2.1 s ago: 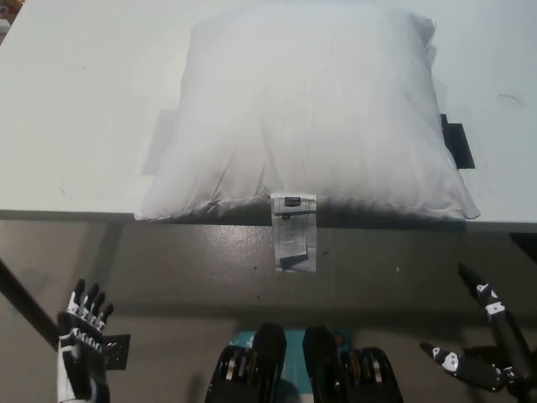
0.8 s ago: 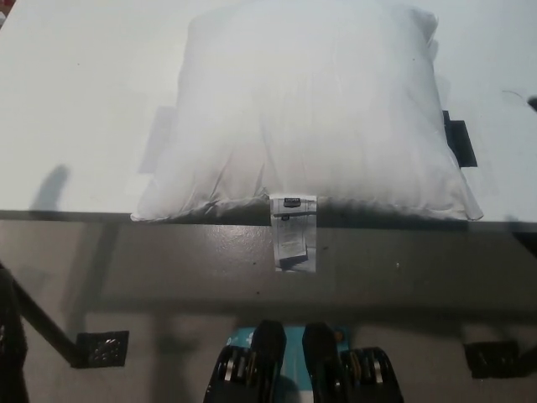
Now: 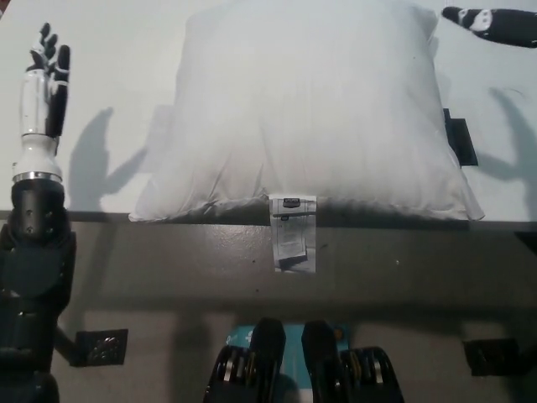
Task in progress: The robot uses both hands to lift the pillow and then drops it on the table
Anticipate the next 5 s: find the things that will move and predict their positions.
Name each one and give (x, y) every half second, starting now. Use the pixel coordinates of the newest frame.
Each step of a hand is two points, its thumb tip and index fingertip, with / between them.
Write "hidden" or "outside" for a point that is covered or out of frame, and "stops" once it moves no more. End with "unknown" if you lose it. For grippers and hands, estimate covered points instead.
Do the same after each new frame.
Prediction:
left robot hand: (65, 47)/(46, 24) (117, 76)/(100, 63) (143, 89)/(133, 83) (166, 72)/(157, 64) (192, 66)/(182, 57) (196, 80)/(186, 74) (188, 97)/(184, 94) (182, 102)/(182, 100) (179, 102)/(180, 100) (176, 102)/(179, 101) (173, 102)/(177, 102)
right robot hand: (443, 12)/(517, 0) (376, 76)/(439, 0) (352, 106)/(396, 55) (355, 106)/(400, 60) (355, 105)/(401, 61) (362, 110)/(412, 67) (370, 117)/(422, 78) (369, 119)/(420, 83) (365, 120)/(416, 85) (365, 122)/(416, 87) (356, 123)/(405, 86)

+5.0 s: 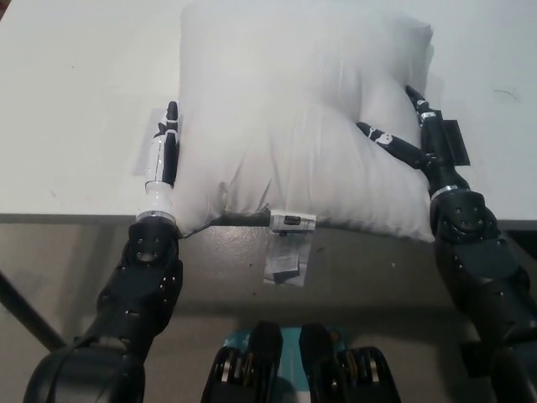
white pillow: (303, 116) (282, 111) (280, 109) (283, 78) (289, 56) (309, 39) (322, 30) (321, 17) (315, 63) (311, 97) (310, 97)
left robot hand: (173, 102)/(177, 102) (169, 101)/(176, 101) (174, 109)/(183, 105) (162, 69)/(174, 70) (132, 51)/(151, 50) (97, 23)/(124, 22) (93, 1)/(124, 1) (165, 0)/(170, 0) (212, 21)/(200, 7) (205, 62)/(193, 40) (168, 108)/(153, 79)
right robot hand: (357, 123)/(407, 86) (328, 116)/(374, 82) (327, 114)/(372, 82) (345, 73)/(397, 43) (378, 41)/(438, 3) (448, 3)/(527, 0) (488, 0)/(535, 0) (432, 23)/(481, 0) (359, 75)/(404, 2) (326, 105)/(380, 17) (373, 113)/(434, 23)

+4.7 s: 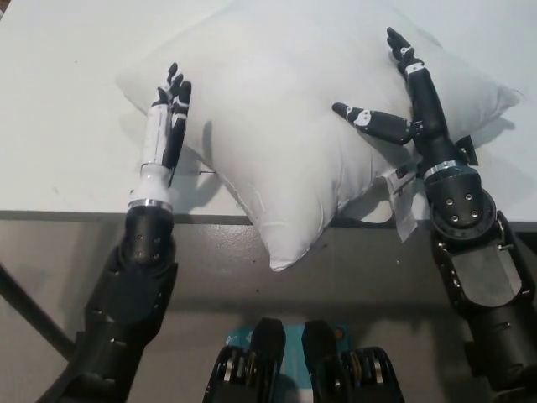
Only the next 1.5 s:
left robot hand: (186, 82)/(175, 65) (151, 131)/(135, 91) (122, 261)/(115, 211) (107, 276)/(103, 235)
right robot hand: (333, 107)/(388, 29) (409, 119)/(474, 17) (442, 292)/(494, 191) (456, 322)/(487, 224)

